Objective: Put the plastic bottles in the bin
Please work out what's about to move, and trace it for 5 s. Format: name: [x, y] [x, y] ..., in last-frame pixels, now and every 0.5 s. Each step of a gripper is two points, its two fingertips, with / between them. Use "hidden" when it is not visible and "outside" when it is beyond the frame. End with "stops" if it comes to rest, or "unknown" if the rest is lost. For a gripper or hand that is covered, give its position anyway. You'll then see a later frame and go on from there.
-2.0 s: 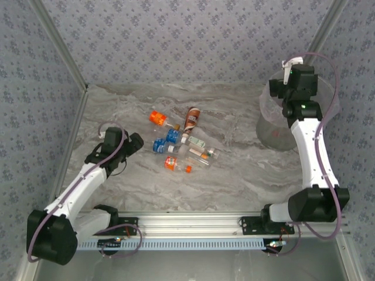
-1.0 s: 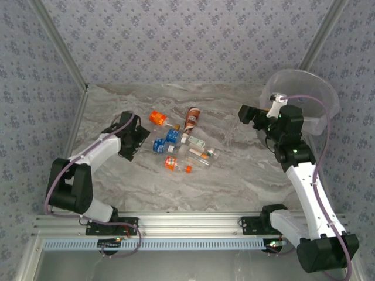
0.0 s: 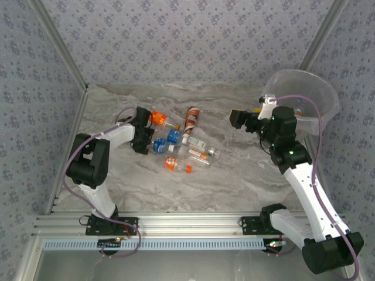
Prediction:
clear bottle with blue label: [158, 146] [154, 147] [146, 140] [156, 129] [164, 122] [169, 121] [174, 122] [181, 123] [198, 118] [234, 96] [280, 81]
robot's left gripper: [146, 150]/[150, 137] [141, 148]/[145, 137] [133, 137]/[140, 126] [142, 123]/[152, 117] [160, 107]/[169, 103] [168, 106]/[176, 103] [167, 109]/[179, 103] [161, 107]/[174, 102] [135, 112]/[152, 104] [125, 131]/[141, 120] [119, 140]/[135, 127]
robot's right gripper: [233, 110]/[253, 111] [232, 112]/[252, 112] [222, 116]/[242, 115] [201, 114]/[217, 117] [166, 129]/[178, 123] [161, 127]/[170, 123] [164, 127]/[171, 122] [169, 132]/[178, 127] [187, 128]/[197, 123] [219, 106]/[232, 102] [269, 85]/[285, 86]

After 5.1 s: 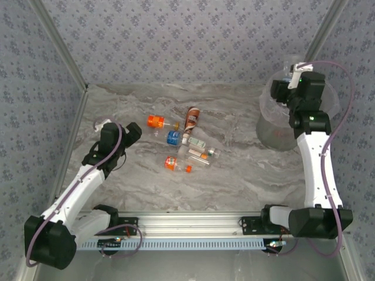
clear bottle with blue label: [291, 78] [304, 87] [301, 108] hidden hidden [298, 107] stops
robot's left gripper: [119, 140]/[134, 128] [116, 141]/[132, 128] [115, 142]/[131, 128] [119, 145]/[135, 132] [127, 142]/[140, 126] [138, 131]/[147, 113] [144, 132]/[152, 116] [151, 127]/[154, 115] [151, 124]/[154, 114] [147, 112]/[153, 104] [155, 110]/[163, 104]
robot's right gripper: [278, 83]/[294, 84] [293, 90]/[307, 94] [290, 96]/[310, 100] [275, 86]/[301, 91] [243, 101]/[266, 102] [233, 107]/[256, 106] [233, 108]/[256, 107] [236, 110]/[260, 109] [238, 113]/[262, 112] [231, 113]/[253, 114] [212, 116]/[231, 118]

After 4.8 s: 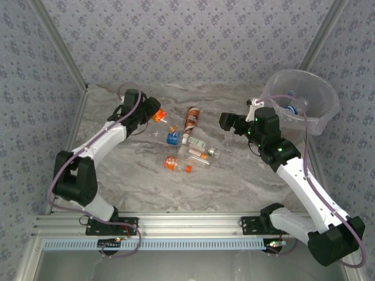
orange-label bottle with gold cap: [163, 118] [175, 123] [178, 122] [184, 120] [191, 119] [208, 111] [269, 86] [312, 86] [307, 106] hidden hidden
robot's left gripper: [150, 112]/[157, 104] [165, 109]/[173, 106] [170, 107]/[177, 104] [172, 105]/[179, 103] [170, 108]/[182, 104] [138, 108]/[155, 101] [121, 120]/[140, 112] [120, 124]/[140, 115] [120, 128]/[140, 119] [116, 132]/[134, 121] [118, 136]/[136, 124]
robot's right gripper: [223, 115]/[243, 117] [189, 124]/[205, 121] [167, 127]/[181, 121] [168, 126]/[176, 122] [170, 125]/[179, 122] [197, 120]/[207, 116] [260, 90]/[275, 90] [308, 93]/[324, 98] [305, 95]/[323, 101] [283, 90]/[304, 97] [216, 95]/[238, 97]

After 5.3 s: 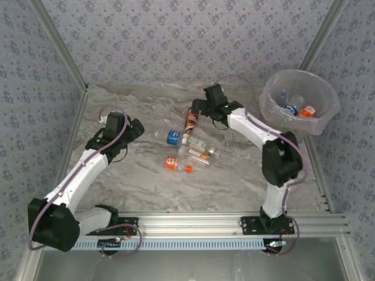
brown coffee bottle: [191, 121] [191, 121] [190, 121] [193, 117] [198, 111] [228, 98] [283, 86] [303, 86] [294, 90] hidden [281, 105]
robot's left gripper: [119, 138]/[137, 126] [119, 140]/[137, 128] [117, 140]/[135, 128] [116, 139]/[134, 127] [115, 139]/[133, 127] [118, 140]/[136, 128] [124, 141]/[141, 129] [125, 141]/[142, 129] [126, 142]/[142, 130] [128, 143]/[144, 130] [136, 144]/[149, 128]
robot's right gripper: [197, 107]/[216, 110] [184, 112]/[202, 117] [184, 117]/[197, 120] [187, 118]/[197, 119] [193, 104]/[203, 105] [218, 91]/[230, 93] [283, 73]/[295, 77] [303, 81]/[315, 86] [284, 83]/[299, 92] [287, 81]/[308, 92] [237, 111]/[258, 110]

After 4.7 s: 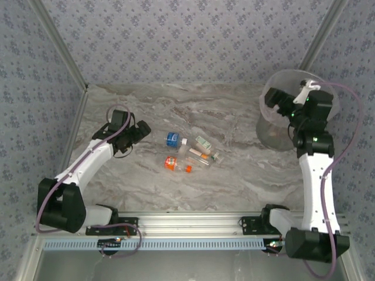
clear bottle with blue label: [170, 139] [170, 139] [170, 139] [170, 139] [169, 133] [167, 122] [173, 120] [179, 120] [180, 120] [188, 121] [211, 112]
robot's left gripper: [130, 143]/[146, 130] [140, 142]/[152, 125] [152, 143]/[162, 126] [159, 145]/[163, 134] [158, 140]/[161, 129] [153, 116]/[161, 107] [166, 109]/[175, 106] [175, 107]/[183, 106] [175, 107]/[185, 106] [164, 105]/[179, 103] [147, 110]/[164, 107]
robot's right gripper: [271, 91]/[292, 99] [228, 116]/[249, 114] [223, 121]/[244, 117] [224, 123]/[246, 119] [223, 123]/[245, 119] [213, 119]/[232, 118] [182, 123]/[196, 117] [166, 125]/[178, 117] [168, 123]/[176, 118] [176, 124]/[185, 119] [198, 114]/[209, 109]

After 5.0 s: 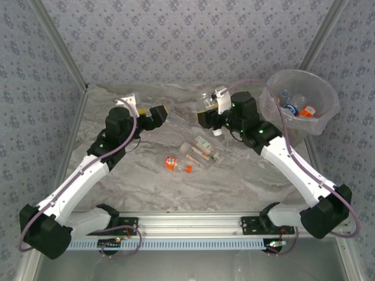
clear bottle with blue label: [212, 112] [250, 92] [280, 83] [299, 88] [297, 103] hidden hidden hidden [294, 107] stops
robot's left gripper: [146, 111]/[164, 107] [129, 114]/[148, 106] [125, 116]/[143, 107] [120, 122]/[137, 111] [118, 124]/[135, 112] [120, 127]/[136, 115] [124, 141]/[136, 123] [138, 154]/[148, 136] [159, 171]/[164, 151] [165, 169]/[168, 154] [165, 165]/[167, 154]
robot's right gripper: [199, 113]/[210, 108] [228, 92]/[243, 88] [283, 73]/[301, 74] [299, 84]/[315, 87] [298, 89]/[321, 95] [282, 81]/[308, 88] [245, 94]/[270, 94] [229, 109]/[252, 105] [226, 114]/[249, 109] [229, 116]/[252, 110] [230, 116]/[253, 111]

